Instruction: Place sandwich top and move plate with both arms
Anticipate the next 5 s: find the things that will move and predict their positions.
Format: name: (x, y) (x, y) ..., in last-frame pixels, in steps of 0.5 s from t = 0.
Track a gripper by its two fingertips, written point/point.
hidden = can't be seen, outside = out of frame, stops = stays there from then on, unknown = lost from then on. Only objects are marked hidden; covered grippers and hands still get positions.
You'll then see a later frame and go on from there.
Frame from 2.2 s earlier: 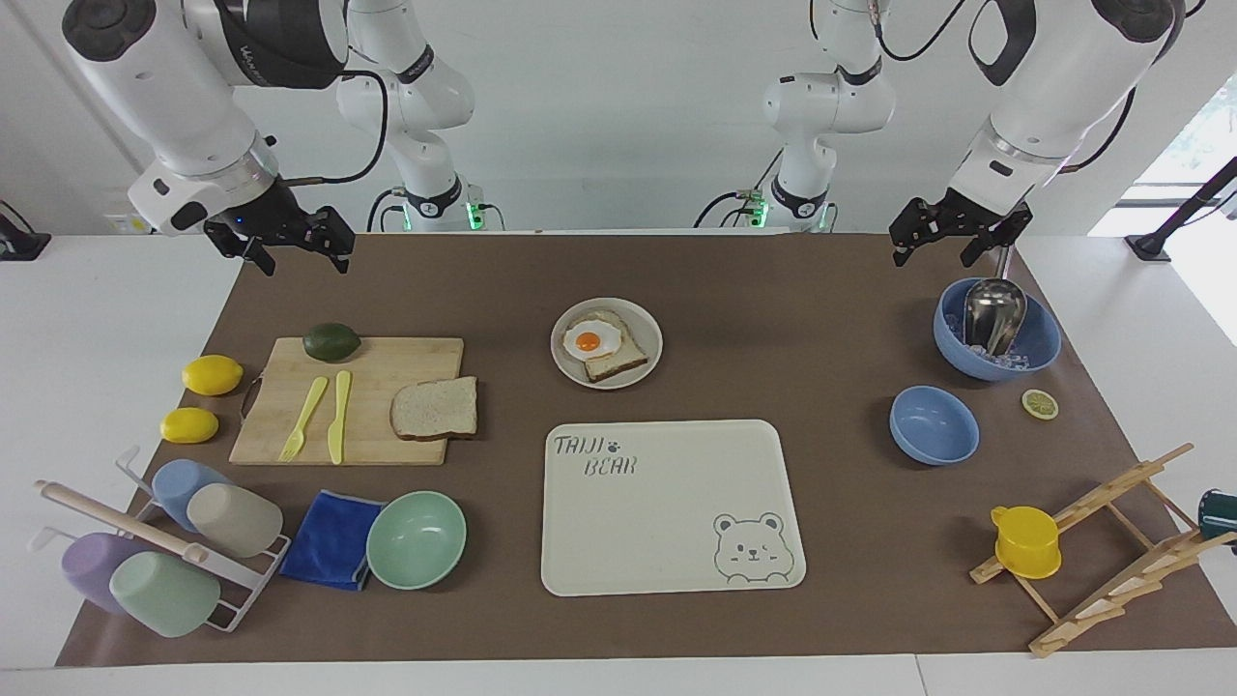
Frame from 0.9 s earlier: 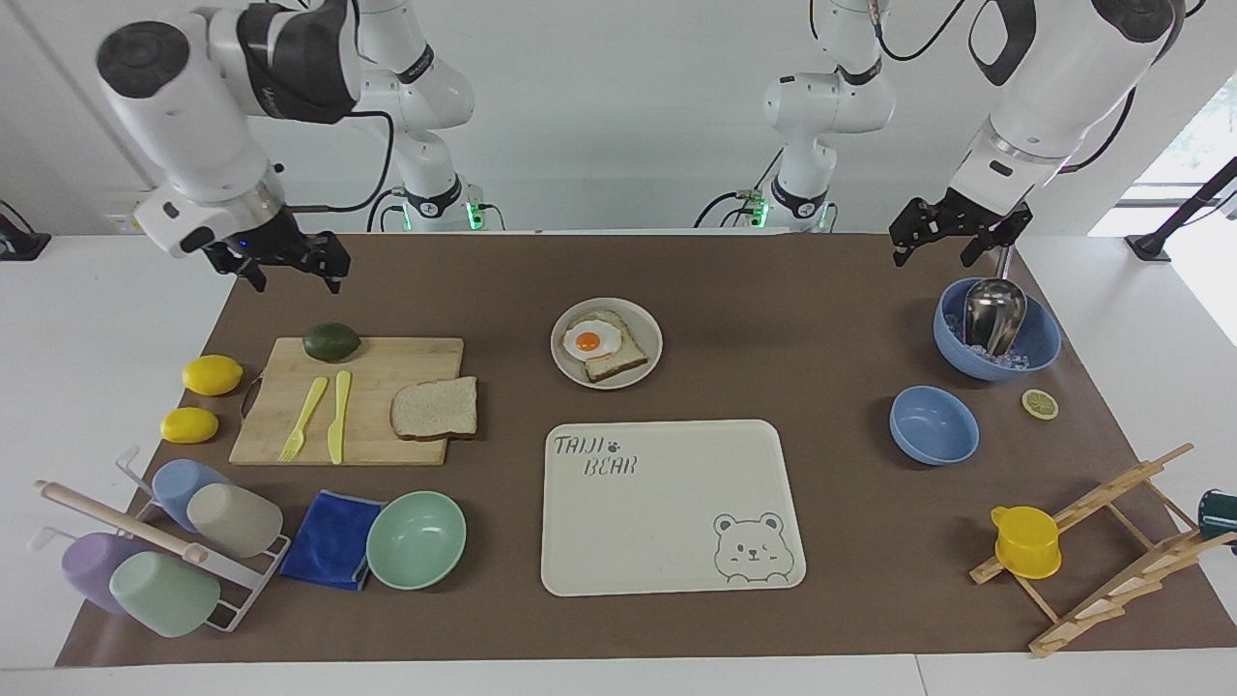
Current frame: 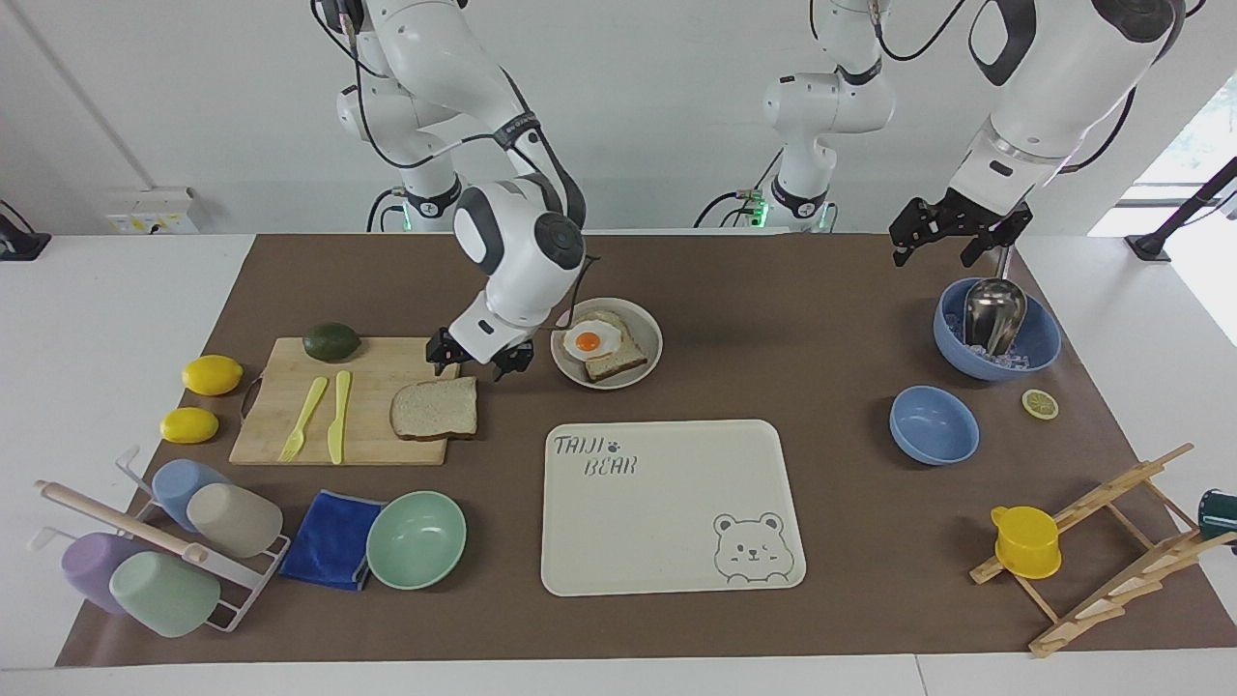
plain bread slice: (435, 408) (435, 408) (435, 408) (435, 408) (435, 408) (435, 408) (429, 409) (438, 370) (450, 286) (516, 262) (582, 304)
robot's right gripper: (445, 378)/(496, 385) (429, 395)/(477, 401) (442, 402)/(490, 410) (442, 411)/(490, 417) (438, 411)/(483, 417) (438, 410)/(481, 415) (448, 411)/(469, 413) (453, 381)/(461, 381) (466, 251)/(470, 253) (554, 243)/(558, 244) (595, 293)/(599, 293)

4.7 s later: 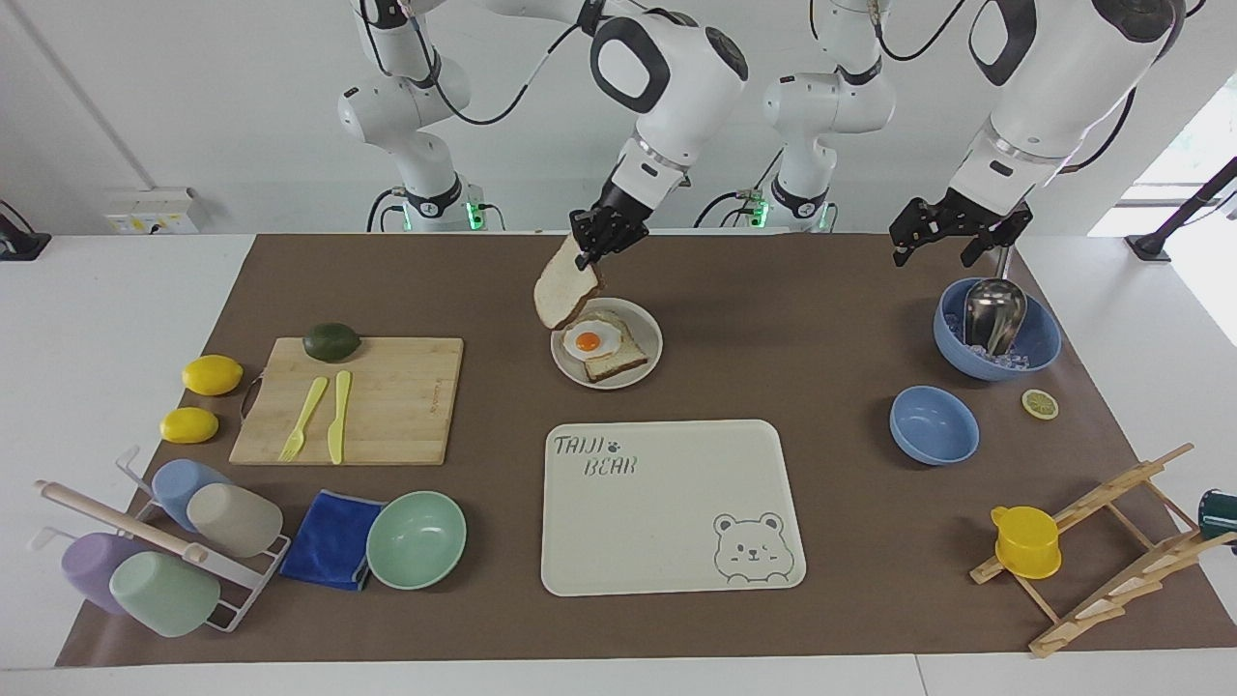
plain bread slice: (564, 284) (591, 315) (591, 322) (595, 328) (606, 333) stops
robot's left gripper: (902, 261)/(964, 261) (902, 261)/(964, 261) (902, 261)/(964, 261) (902, 261)/(964, 261) (902, 261)/(964, 261) (904, 263)/(966, 262) (812, 292)/(867, 290) (708, 319)/(758, 319) (681, 343)/(728, 343) (659, 342)/(704, 345) (654, 340)/(691, 343)
robot's right gripper: (579, 267)/(584, 267) (605, 303)/(609, 303) (605, 312)/(609, 312) (616, 318)/(620, 318) (613, 316)/(644, 317) (572, 322)/(619, 324) (423, 305)/(488, 309) (327, 217)/(396, 229) (287, 267)/(357, 266) (288, 273)/(357, 270) (261, 269)/(330, 265)

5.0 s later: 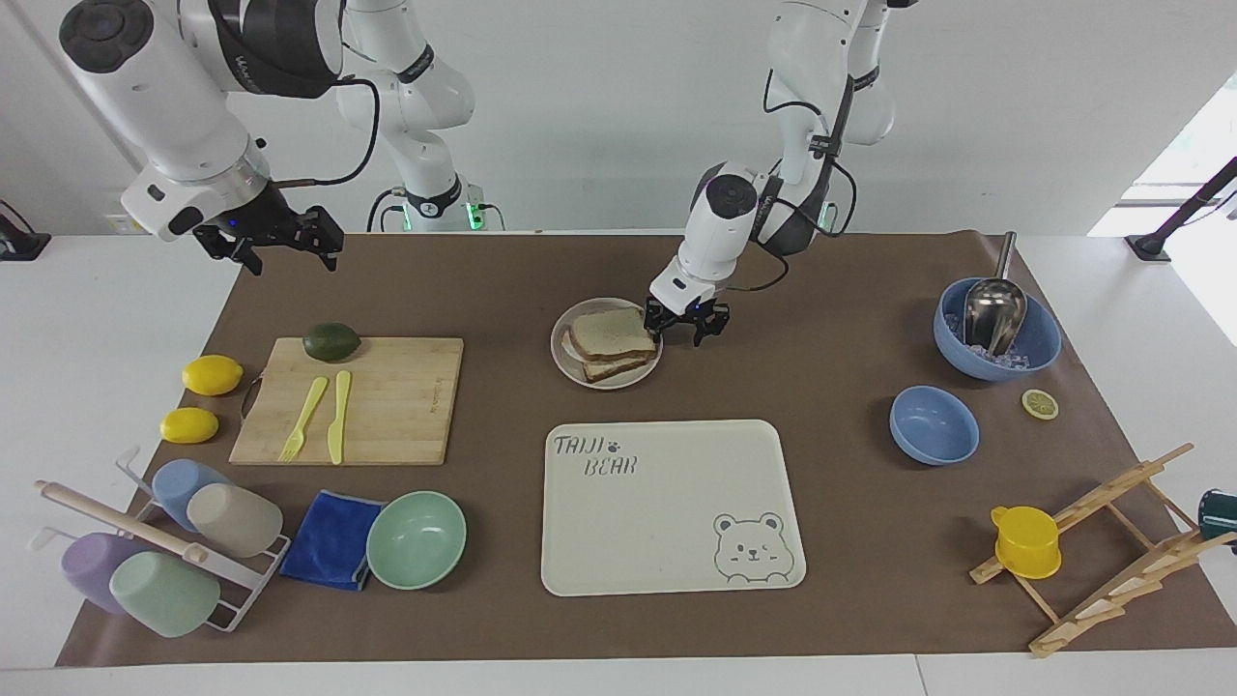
plain bread slice: (611, 334) (611, 334) (613, 334) (616, 334) (641, 352) (674, 390) (687, 452) (685, 477) stops
round white plate: (607, 342) (607, 342) (608, 342) (609, 343) (634, 362) (669, 401) (680, 461) (678, 488) stops
bread slice with fried egg: (607, 346) (607, 346) (608, 346) (610, 347) (636, 368) (671, 409) (682, 470) (680, 494) stops
robot's left gripper: (653, 340)/(692, 343) (651, 340)/(675, 342) (657, 343)/(659, 343) (657, 344)/(659, 344) (689, 348)/(691, 348) (736, 385)/(737, 385) (741, 449)/(743, 448) (736, 469)/(737, 469) (733, 474)/(741, 472) (745, 479)/(792, 472) (865, 438)/(915, 425)

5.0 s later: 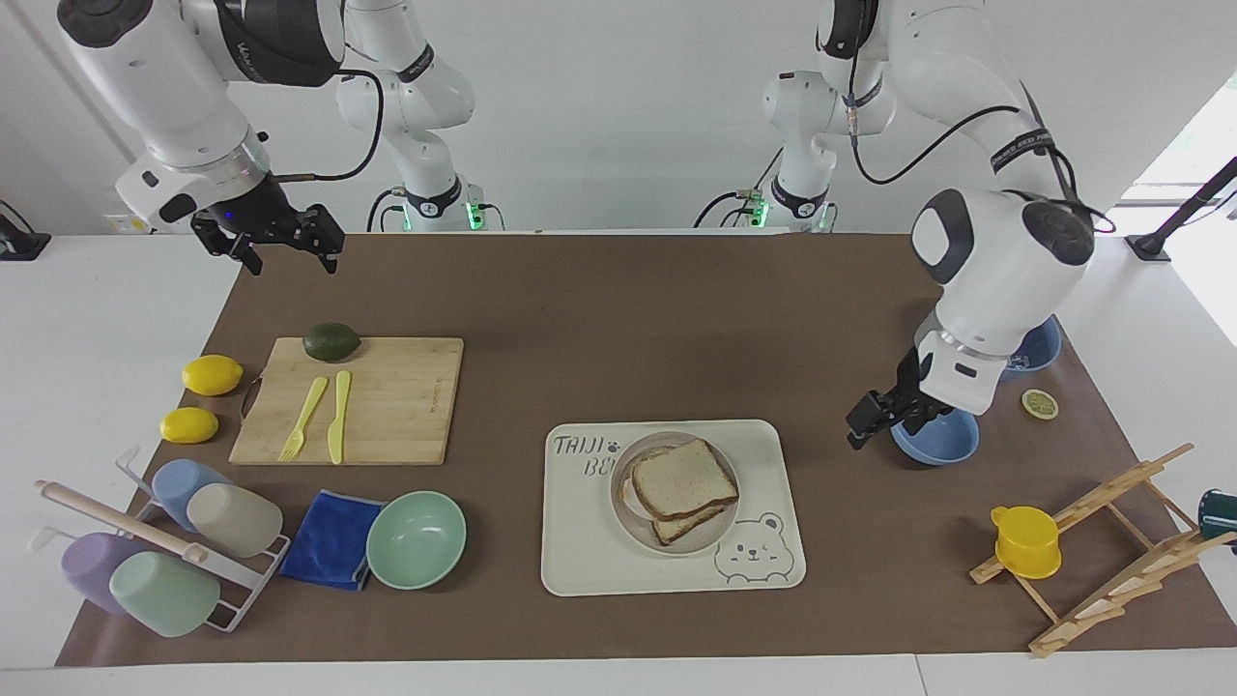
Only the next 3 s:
robot's left gripper: (857, 443)/(907, 431) (904, 355)/(963, 348) (904, 277)/(962, 273) (892, 268)/(956, 266) stops

